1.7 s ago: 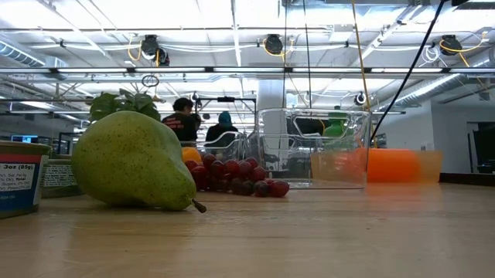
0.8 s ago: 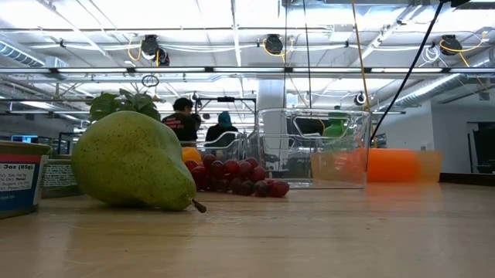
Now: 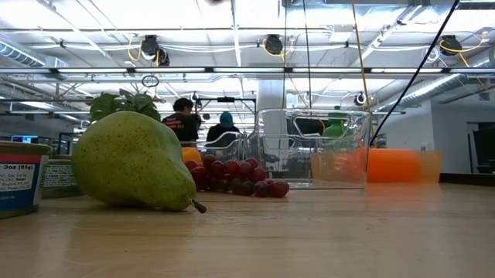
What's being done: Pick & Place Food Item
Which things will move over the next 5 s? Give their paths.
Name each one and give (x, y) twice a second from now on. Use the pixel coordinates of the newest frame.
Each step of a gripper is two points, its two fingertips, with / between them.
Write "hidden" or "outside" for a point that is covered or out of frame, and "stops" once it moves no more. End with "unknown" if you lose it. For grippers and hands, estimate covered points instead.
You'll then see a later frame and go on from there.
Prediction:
red apple: (214, 0) (217, 61) (219, 123) (221, 140) (222, 147) (224, 153) (227, 159) stops
robot's left gripper: outside (184, 67)/(198, 58) (214, 126)/(229, 117) (220, 146)/(236, 138) (220, 156)/(238, 149) (223, 152)/(242, 144) (223, 153)/(245, 143) (224, 135)/(245, 126) (222, 64)/(225, 41) (186, 24)/outside (181, 22)/outside
robot's right gripper: outside outside outside outside outside outside outside outside outside/(289, 15) (251, 34)/(252, 69) (191, 150)/(210, 140)

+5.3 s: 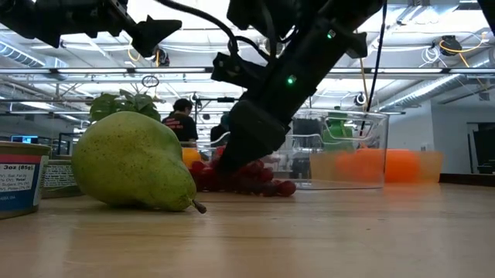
bunch of red grapes: (239, 177) (238, 177) (235, 152) (230, 89) (238, 36) (257, 21) (254, 19) (254, 19) (254, 18) (254, 14) (253, 8)
robot's left gripper: (182, 22)/outside (182, 22)/outside (182, 21)/outside (181, 15)/outside (185, 18)/outside (212, 21)/outside (231, 13)/outside (228, 10)/outside (227, 4)/outside stops
robot's right gripper: (216, 171)/(228, 159) (220, 172)/(226, 165) (218, 166)/(220, 164) (206, 80)/(207, 80) (236, 0)/(236, 0) outside outside outside outside outside outside

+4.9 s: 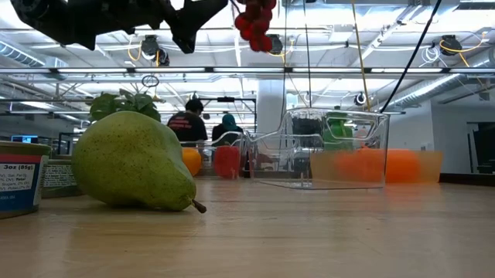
bunch of red grapes: (256, 9) (239, 5) (238, 8) (231, 18) (193, 46) (185, 81) (178, 116) (169, 138) hidden hidden hidden
robot's left gripper: outside (228, 5)/outside outside outside outside (200, 36)/(200, 36) (186, 71)/(186, 71) (171, 92)/(171, 92) (161, 96)/(163, 96) (158, 95)/(170, 93) (178, 55)/(180, 40)

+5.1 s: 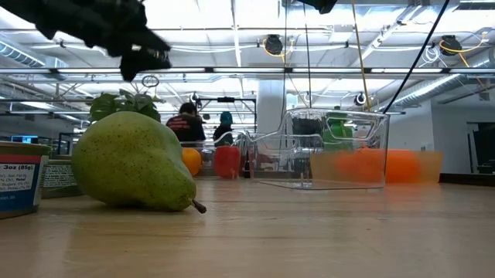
yellow mango: hidden hidden hidden (166, 167) (168, 167) (173, 167) (178, 167) (184, 168) (192, 168) (185, 168) (199, 169)
robot's left gripper: (173, 64)/(172, 47) (135, 126)/(131, 125) (130, 154)/(125, 160) (141, 162)/(140, 168) (165, 141)/(172, 141) (166, 139)/(167, 144) (163, 159)/(161, 168) (165, 167)/(164, 175) (165, 172)/(165, 173) (170, 135)/(169, 135) (179, 98)/(181, 96)

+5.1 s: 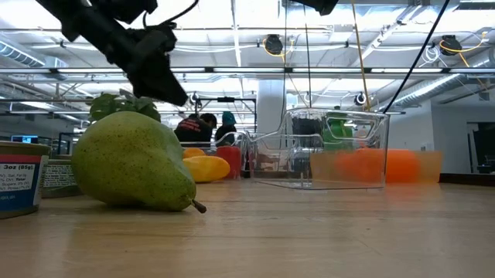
yellow mango: (202, 169) (200, 169) (201, 169) (204, 160) (193, 118) (186, 120) (179, 122) (186, 120) (188, 136) (190, 156) (190, 164)
orange fruit: (193, 162) (199, 162) (202, 163) stops
robot's left gripper: (185, 102)/(187, 98) (193, 143)/(208, 140) (192, 163)/(211, 164) (192, 176)/(203, 178) (184, 129)/(192, 128) (166, 100)/(178, 98) (172, 129)/(179, 129) (181, 127)/(183, 128) (175, 127)/(183, 129) (178, 98)/(181, 87) (161, 42)/(152, 20)
robot's right gripper: outside outside outside outside outside outside outside outside outside outside outside/(230, 28)

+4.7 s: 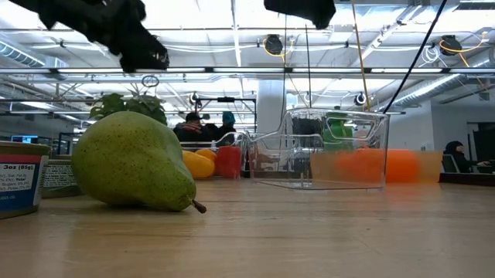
green pear: (133, 162) (131, 163) (129, 163) (125, 160) (121, 158) (117, 155) (86, 151) (84, 151) (84, 151) (90, 142) (97, 134)
robot's left gripper: (170, 70)/(168, 55) (162, 41)/(152, 16) (164, 43)/(156, 18) (164, 45)/(157, 16) (165, 42)/(158, 15) (172, 35)/(167, 7) (174, 42)/(171, 13) (175, 42)/(172, 14) (179, 32)/(175, 2) (187, 48)/(186, 23) (190, 35)/(186, 9)
robot's right gripper: outside/(262, 4) (195, 13)/(208, 61) (142, 149)/(179, 153) (115, 179)/(159, 181) (130, 142)/(147, 147) (141, 57)/(150, 67) (109, 52)/(136, 83) (90, 9)/(117, 47) (84, 80)/(117, 107) (61, 134)/(107, 154) (72, 139)/(104, 153)

